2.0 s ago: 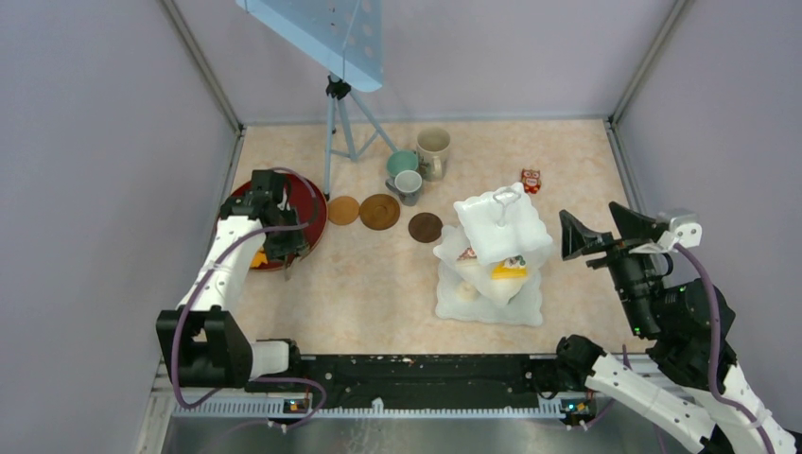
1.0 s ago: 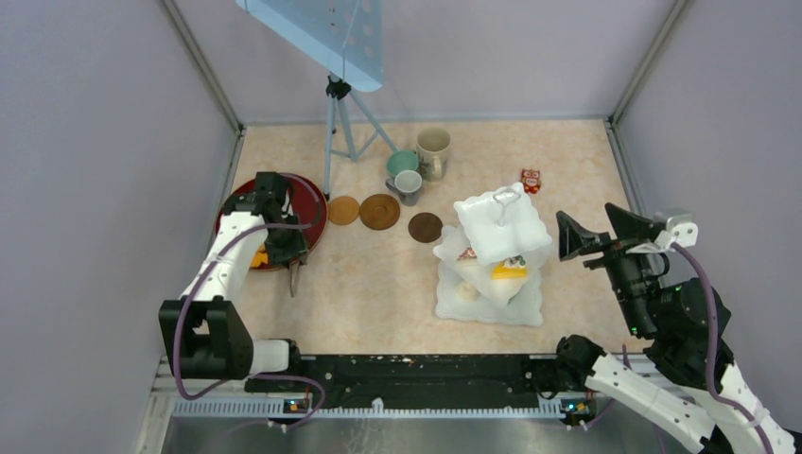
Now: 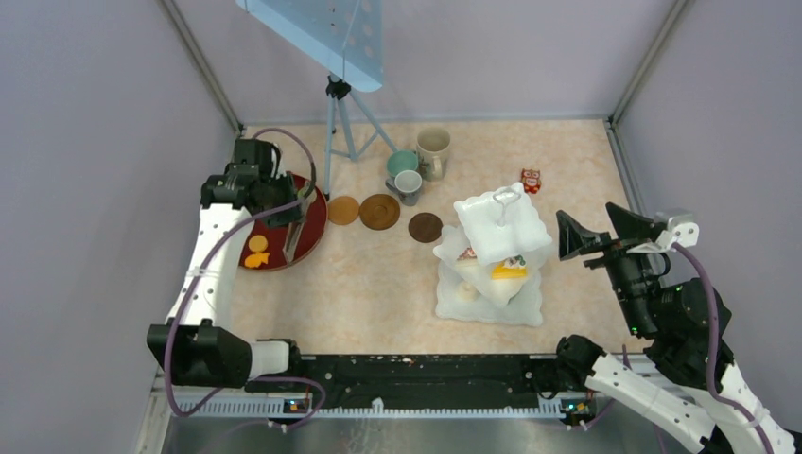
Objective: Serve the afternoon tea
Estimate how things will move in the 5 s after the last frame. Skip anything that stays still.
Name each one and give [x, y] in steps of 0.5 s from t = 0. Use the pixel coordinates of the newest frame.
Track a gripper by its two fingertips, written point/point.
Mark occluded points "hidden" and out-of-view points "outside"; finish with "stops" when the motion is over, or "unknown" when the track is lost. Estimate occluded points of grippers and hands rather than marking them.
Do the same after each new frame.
metal tongs: [298, 222] [371, 218] [431, 213] [438, 210] [445, 216] [444, 218] [422, 206] [357, 215] [288, 231] [258, 241] [252, 240]
green round pastry: [306, 192] [396, 185] [472, 178] [482, 176] [496, 191] [496, 204] stops
robot's left gripper: [293, 221]/[305, 217] [381, 195]/[393, 198] [425, 211]/[436, 219] [431, 210]/[441, 219] [441, 218]/[450, 228] [439, 215]/[454, 231] [414, 199]/[430, 212] [342, 187]/[362, 191] [276, 228]/[295, 225] [247, 255]/[266, 247] [243, 251]/[264, 241]
robot's right gripper: [560, 208]/[604, 201] [564, 202]/[611, 195] [568, 200]/[615, 194] [569, 200]/[615, 195] [569, 201]/[614, 195] [569, 201]/[614, 195] [565, 201]/[611, 195] [552, 202]/[598, 192] [530, 208]/[574, 197] stops

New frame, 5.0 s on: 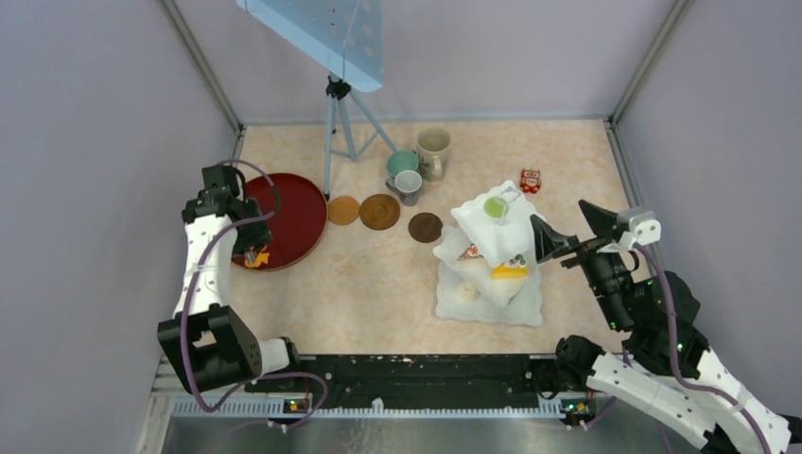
metal tongs: [252, 240] [252, 241] [256, 245] [260, 251] [266, 255] [272, 256] [272, 257] [272, 249] [274, 237] [278, 223] [298, 207]
round orange biscuit: hidden hidden hidden hidden hidden hidden hidden hidden [276, 220] [282, 202] [308, 178]
robot's left gripper: [243, 251]/[264, 242] [243, 255]/[265, 245] [248, 258]/[268, 249] [253, 262]/[272, 252] [264, 261]/[280, 252] [267, 262]/[283, 252] [268, 262]/[281, 254] [268, 252]/[280, 245] [268, 243]/[279, 237] [267, 228]/[279, 222] [289, 206]/[302, 203]

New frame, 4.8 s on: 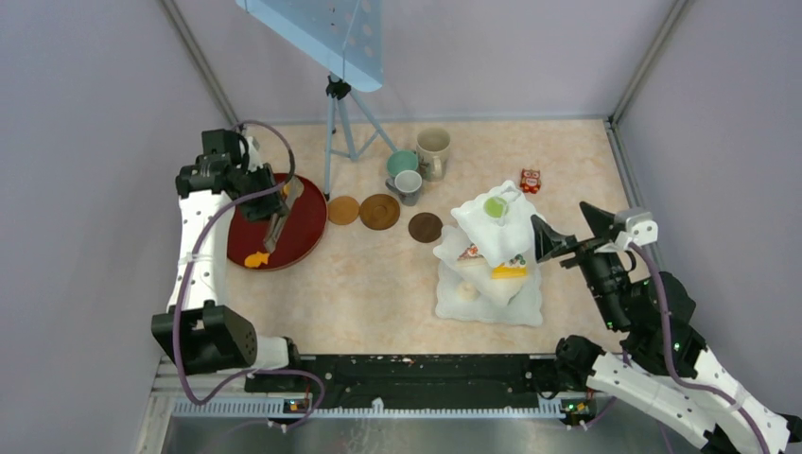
metal tongs: [283, 213] [328, 195] [374, 197] [404, 210] [417, 232] [419, 234] [414, 228] [375, 208] [338, 215] [289, 235] [268, 245]
round orange biscuit: [288, 188] [350, 158] [425, 159] [468, 179] [478, 216] [481, 222] stops
robot's left gripper: [276, 215]/[289, 210] [323, 190]/[336, 190] [364, 193]/[375, 200] [400, 208]/[407, 217] [408, 233]/[414, 243] [411, 233]/[420, 246] [408, 226]/[418, 241] [366, 202]/[382, 214] [329, 204]/[352, 208] [270, 247]/[289, 240] [263, 256]/[281, 243]
robot's right gripper: [534, 213]/[577, 201] [546, 203]/[592, 195] [555, 190]/[604, 187] [565, 185]/[613, 186] [569, 185]/[617, 188] [573, 185]/[620, 189] [569, 188]/[617, 191] [555, 197]/[601, 195] [548, 205]/[591, 200] [540, 210]/[581, 201] [542, 215]/[582, 205]

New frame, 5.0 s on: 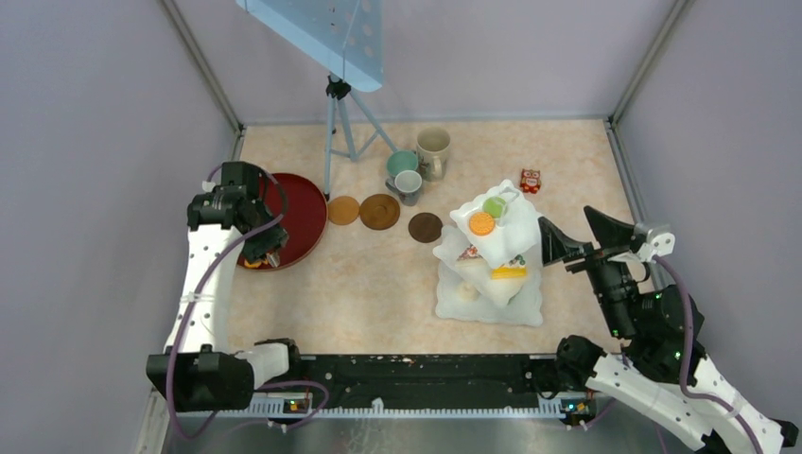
metal tongs: [267, 246] [263, 250] [266, 251] [262, 244] [263, 242] [267, 243] [272, 245] [274, 247] [273, 247] [284, 216] [330, 216]
orange fish-shaped pastry: [256, 260] [256, 260] [260, 258] [258, 259] [259, 257] [262, 253] [265, 249] [270, 246] [271, 245] [294, 196] [365, 193]
robot's left gripper: [263, 256]/[281, 244] [259, 266]/[273, 248] [260, 268]/[273, 251] [254, 253]/[266, 236] [261, 260]/[272, 242] [261, 262]/[272, 243] [266, 255]/[277, 239] [270, 253]/[280, 240] [269, 251]/[277, 242] [278, 217]/[287, 211] [342, 195]/[350, 196]
robot's right gripper: [542, 215]/[582, 205] [542, 215]/[582, 205] [542, 215]/[583, 206] [541, 216]/[581, 207] [545, 216]/[585, 207] [543, 217]/[584, 208] [544, 216]/[585, 207] [543, 216]/[584, 207] [544, 214]/[585, 206] [544, 208]/[589, 203] [556, 190]/[605, 187]

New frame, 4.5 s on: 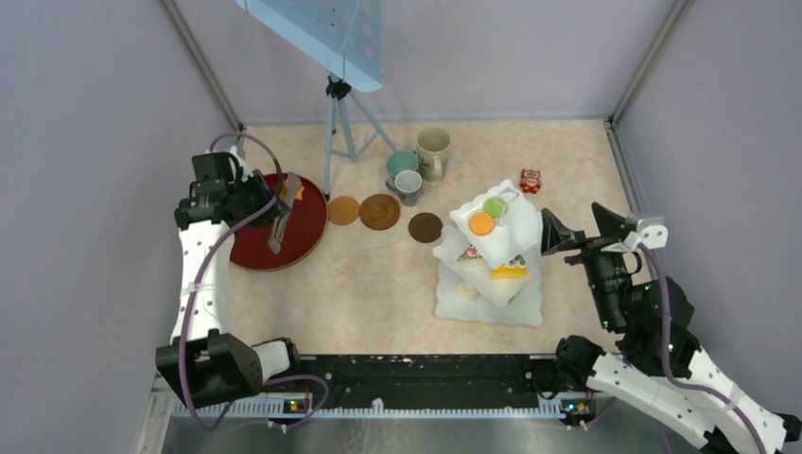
metal tongs: [284, 213] [334, 216] [383, 218] [420, 229] [449, 239] [460, 243] [457, 242] [440, 239] [394, 239] [357, 258] [352, 277]
orange fish-shaped pastry: [296, 192] [370, 193] [445, 194] [494, 212] [511, 226] [515, 236] [511, 241] stops
robot's left gripper: [279, 213]/[289, 207] [346, 195]/[354, 197] [381, 208]/[385, 216] [420, 236]/[421, 247] [459, 241]/[463, 253] [451, 242]/[457, 253] [451, 238]/[459, 255] [442, 234]/[450, 251] [374, 232]/[384, 246] [353, 264]/[365, 266] [356, 281]/[367, 280]
robot's right gripper: [545, 207]/[590, 201] [557, 189]/[606, 186] [568, 177]/[619, 178] [571, 173]/[622, 176] [587, 175]/[637, 180] [593, 177]/[644, 182] [596, 178]/[647, 184] [595, 179]/[646, 184] [597, 180]/[647, 186] [600, 185]/[650, 189] [600, 189]/[650, 193]

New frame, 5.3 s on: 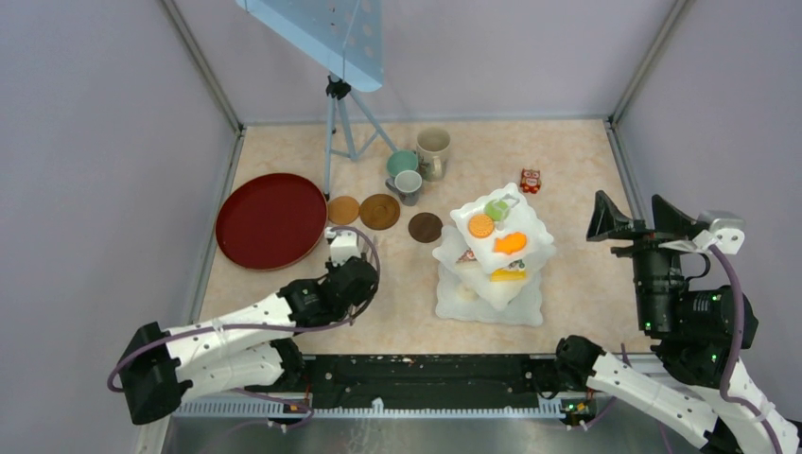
metal tongs: [352, 277] [334, 276] [306, 266] [277, 254] stops
dark brown coaster: [425, 227] [425, 227] [425, 227] [425, 227] [425, 227] [425, 227] [425, 227] [424, 229] [414, 244] [390, 278] [385, 288]
robot's left gripper: [357, 277]/[369, 277] [335, 285]/[347, 282] [284, 245]/[301, 236] [272, 260]/[288, 249] [263, 245]/[292, 225] [368, 217]/[385, 212] [428, 227]/[438, 226] [426, 226]/[433, 225] [405, 248]/[412, 248] [385, 287]/[397, 288] [379, 267]/[412, 269]
robot's right gripper: [601, 189]/[651, 193] [601, 189]/[653, 192] [605, 184]/[659, 187] [587, 188]/[640, 188] stops

